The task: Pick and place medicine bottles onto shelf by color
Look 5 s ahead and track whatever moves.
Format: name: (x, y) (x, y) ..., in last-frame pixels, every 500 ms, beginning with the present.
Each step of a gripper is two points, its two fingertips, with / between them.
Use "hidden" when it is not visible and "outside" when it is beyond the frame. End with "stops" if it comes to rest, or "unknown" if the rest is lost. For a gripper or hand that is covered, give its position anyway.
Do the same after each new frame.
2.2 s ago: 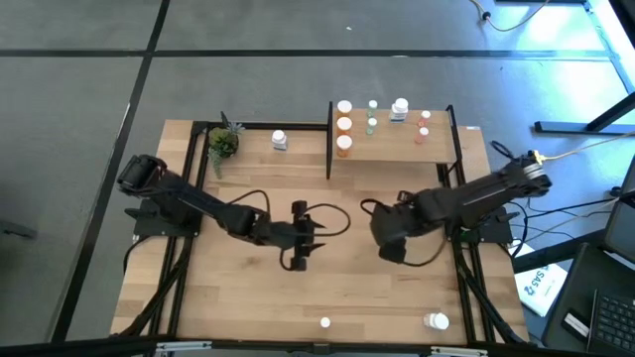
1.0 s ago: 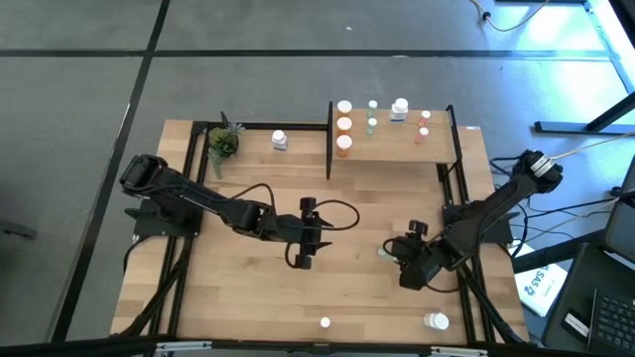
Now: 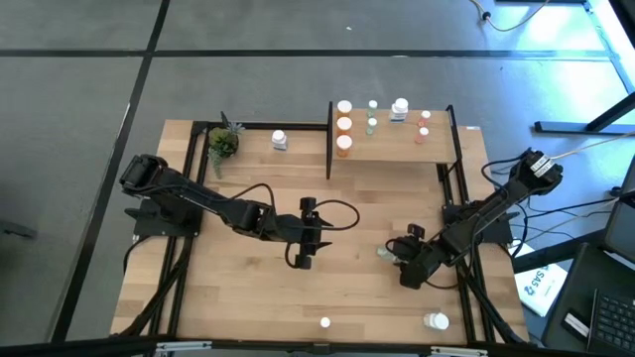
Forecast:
small green bottle with white cap: (387, 254) (386, 253) (384, 257) (377, 274) (368, 298) stops
robot's left gripper: (332, 227)/(331, 242) (332, 227)/(331, 242) (332, 227)/(331, 242) (331, 227)/(330, 242) (331, 227)/(330, 242) (327, 229)/(326, 244) (324, 241)/(322, 257) (320, 250)/(318, 265) (317, 265)/(314, 281) stops
robot's right gripper: (395, 265)/(396, 253) (393, 260)/(396, 248) (392, 257)/(395, 248) (392, 257)/(393, 252) (390, 260)/(391, 256) (383, 270)/(384, 266) (392, 294)/(392, 294) (394, 293)/(394, 293) (396, 306)/(396, 306) (393, 319)/(393, 319) (391, 320)/(391, 320)

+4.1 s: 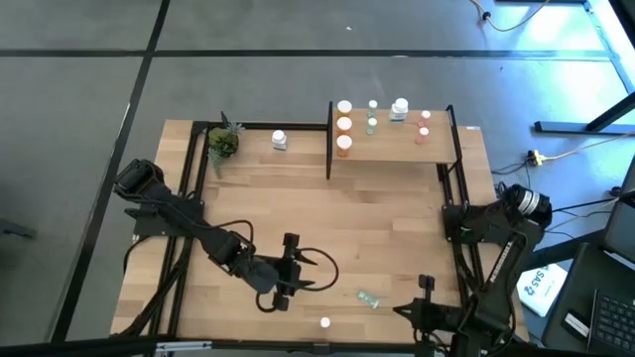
robot's right gripper: (395, 309)/(395, 309) (392, 318)/(392, 318) (391, 321)/(391, 320) (386, 328)/(386, 327) (386, 320)/(386, 320) (384, 324)/(384, 323) (385, 327)/(386, 323) (378, 327)/(382, 314) (375, 320)/(379, 307) (377, 314)/(382, 302) (377, 313)/(383, 300)

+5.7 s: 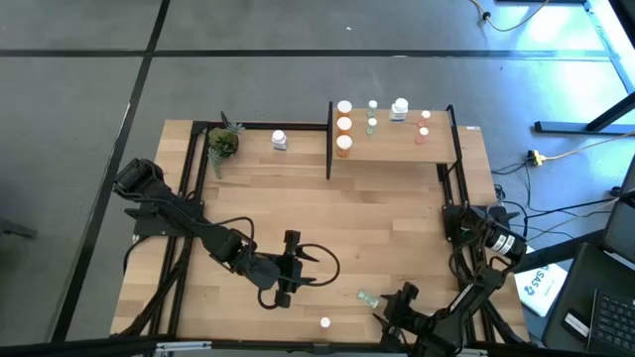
robot's right gripper: (374, 314)/(381, 296) (370, 308)/(378, 291) (372, 309)/(380, 292) (373, 308)/(381, 292) (373, 305)/(378, 295) (373, 303)/(377, 295) (374, 306)/(378, 299) (375, 308)/(380, 300) (379, 312)/(382, 303) (383, 300)/(387, 292) (383, 298)/(387, 290)

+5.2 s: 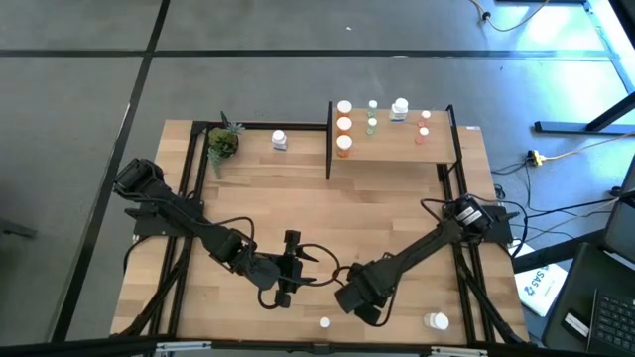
robot's right gripper: (381, 296)/(385, 288) (384, 297)/(389, 290) (385, 300)/(389, 292) (381, 298)/(387, 287) (373, 292)/(381, 281) (375, 307)/(384, 297) (378, 311)/(385, 300) (388, 313)/(394, 301) (390, 314)/(396, 303) (386, 310)/(393, 299) (385, 312)/(394, 298)

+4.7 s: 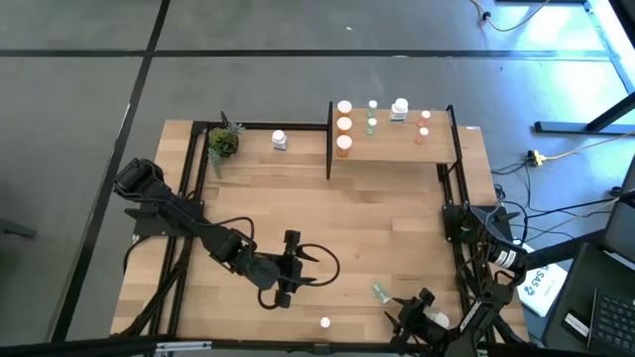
robot's right gripper: (386, 311)/(394, 298) (386, 310)/(395, 297) (383, 306)/(392, 293) (381, 301)/(390, 289) (381, 301)/(391, 289) (381, 301)/(388, 292) (382, 301)/(388, 295) (383, 304)/(389, 297) (383, 297)/(389, 291) (385, 299)/(391, 293) (384, 315)/(389, 306)

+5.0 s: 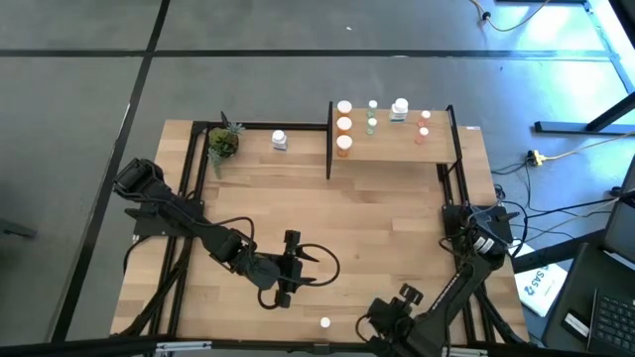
robot's left gripper: (318, 262)/(316, 278) (318, 262)/(316, 278) (318, 262)/(316, 278) (317, 265)/(315, 281) (316, 268)/(313, 284) (315, 271)/(312, 287) (314, 272)/(311, 289) (311, 279)/(307, 296) (305, 282)/(302, 299) stops
robot's right gripper: (384, 315)/(389, 306) (391, 323)/(393, 313) (397, 324)/(400, 315) (397, 306)/(399, 297) (394, 298)/(396, 289) (391, 299)/(393, 288) (390, 299)/(392, 286) (377, 293)/(379, 279) (379, 305)/(380, 290) (391, 315)/(391, 300) (386, 307)/(386, 291)

